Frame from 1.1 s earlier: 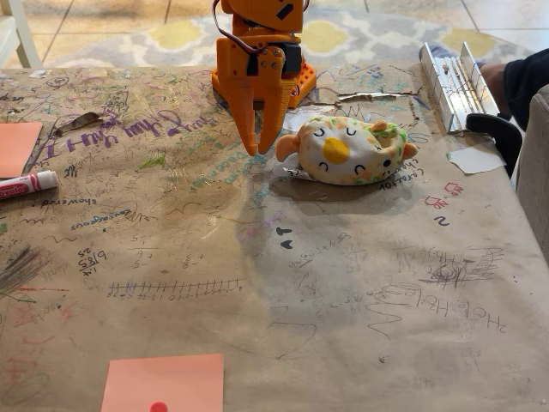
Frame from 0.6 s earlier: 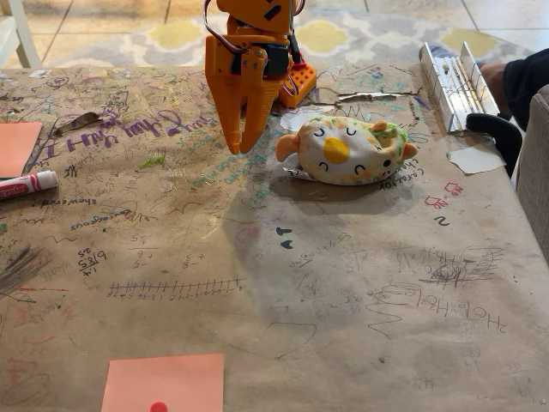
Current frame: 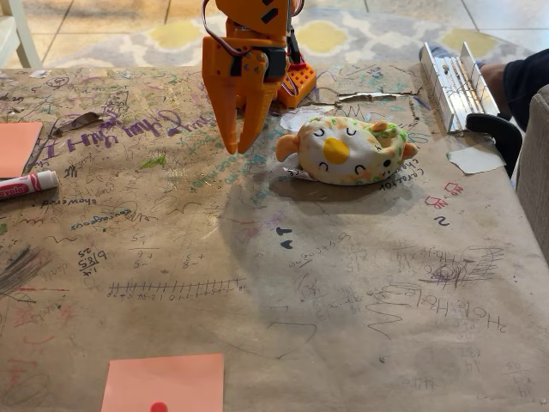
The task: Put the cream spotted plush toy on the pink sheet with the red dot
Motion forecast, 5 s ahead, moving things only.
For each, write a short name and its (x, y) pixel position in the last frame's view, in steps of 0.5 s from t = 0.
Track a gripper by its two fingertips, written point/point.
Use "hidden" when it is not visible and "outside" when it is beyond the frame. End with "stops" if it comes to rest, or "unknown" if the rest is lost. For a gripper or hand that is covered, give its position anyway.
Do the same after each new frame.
cream spotted plush toy: (347, 151) (347, 151) (359, 147) (335, 91) hidden hidden hidden hidden hidden hidden hidden
orange robot gripper: (232, 154)/(243, 153) (289, 105)/(367, 88) (335, 158)/(406, 165) (331, 79)/(372, 80) outside outside outside outside outside outside outside

